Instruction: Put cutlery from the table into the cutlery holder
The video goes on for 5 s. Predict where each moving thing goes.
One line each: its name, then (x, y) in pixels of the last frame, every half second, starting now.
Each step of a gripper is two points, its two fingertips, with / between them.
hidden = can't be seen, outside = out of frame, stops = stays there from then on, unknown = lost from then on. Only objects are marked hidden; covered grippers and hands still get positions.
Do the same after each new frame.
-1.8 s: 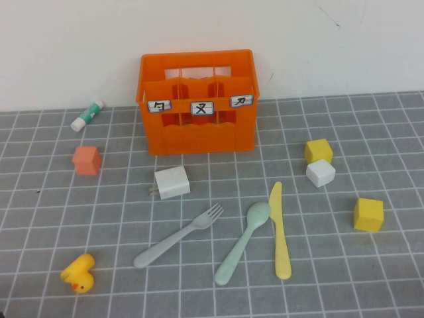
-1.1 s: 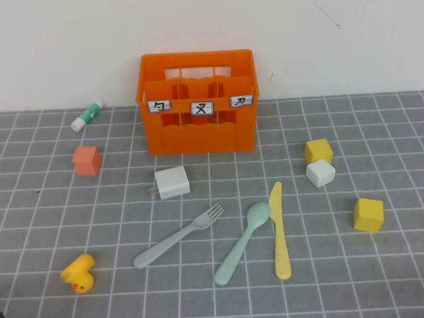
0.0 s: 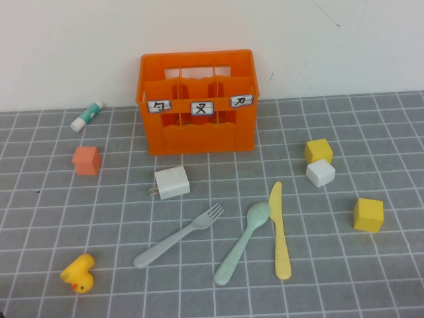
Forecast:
grey plastic fork: (180, 235) (180, 235) (180, 235) (180, 235) (180, 235) (180, 235) (180, 235) (180, 235) (180, 235) (178, 235) (177, 206)
robot's left gripper: outside outside outside outside outside outside (18, 238)/(18, 238) (143, 200)/(143, 200) (171, 213)/(184, 228) (176, 226)/(192, 240) (181, 211)/(185, 215)

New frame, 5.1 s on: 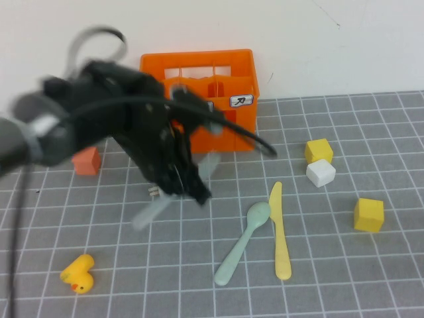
grey plastic fork: (177, 191) (155, 66) (163, 32) (192, 40) (209, 38) (192, 14) (197, 10) (201, 33) (198, 27) (184, 24) (199, 43)
robot's left gripper: (180, 186)/(185, 190) (156, 21)/(164, 23) (163, 4)/(170, 4) (184, 14)/(190, 13) (211, 21)/(217, 22) outside outside (202, 29)/(208, 30) (201, 20)/(207, 21) (179, 5)/(185, 6) (199, 33)/(205, 34)

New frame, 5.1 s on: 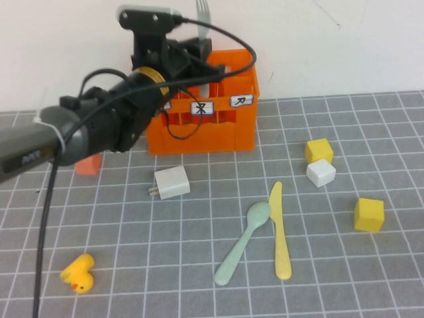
grey plastic fork: (204, 48) (199, 89) (204, 90) stops
mint green plastic spoon: (243, 242) (243, 242) (243, 242) (243, 242) (243, 242) (242, 242) (241, 242) (240, 242) (240, 242) (240, 242) (220, 177)
robot's left gripper: (202, 45)/(208, 45) (199, 35)/(222, 38) outside (197, 190)/(197, 190) (235, 244)/(242, 249) (232, 241)/(249, 253) (236, 245)/(242, 249) (229, 194)/(229, 195) (233, 239)/(249, 252) (226, 246)/(239, 257) (228, 246)/(236, 252)

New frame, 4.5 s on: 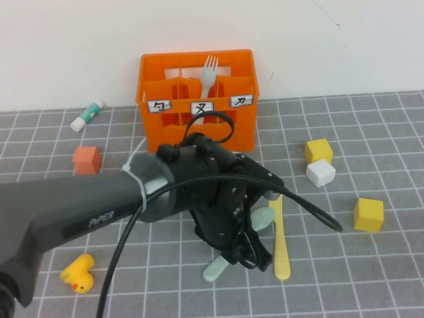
mint green plastic spoon: (240, 242) (220, 177) (199, 111) (172, 48) (180, 29) (180, 29) (159, 42) (152, 51) (157, 68) (154, 108) (154, 109)
robot's left gripper: (226, 246)/(239, 257) (228, 246)/(236, 252) (194, 140)/(203, 144) (169, 62)/(179, 63) (175, 29)/(185, 29) (182, 20)/(192, 19) (135, 24)/(144, 24) (152, 71)/(160, 72) (151, 67)/(171, 71) outside/(146, 3) outside

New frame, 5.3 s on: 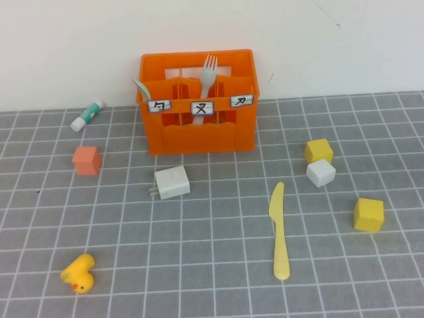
yellow plastic knife: (280, 231) (280, 231) (280, 231) (280, 232) (280, 233) (280, 235) (278, 235) (278, 235) (279, 234) (280, 234) (278, 217)
robot's right gripper: outside (315, 232)/(315, 232) (268, 239)/(283, 229) (274, 227)/(293, 217) (269, 237)/(288, 226) (287, 252)/(293, 247) (278, 256)/(298, 244) (262, 238)/(288, 230) (268, 242)/(294, 227) (271, 243)/(292, 229) (279, 238)/(285, 234)

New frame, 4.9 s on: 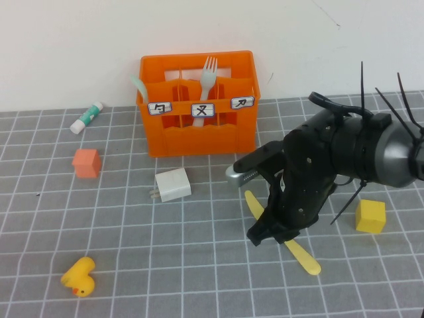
yellow plastic knife: (282, 233) (260, 150) (232, 78) (218, 46) (235, 60) (241, 91) stops
robot's right gripper: (280, 239)/(286, 235) (271, 192)/(277, 187) (217, 60)/(224, 54) (222, 27)/(230, 24) (225, 64)/(232, 62) (214, 72)/(243, 58) outside outside outside outside outside

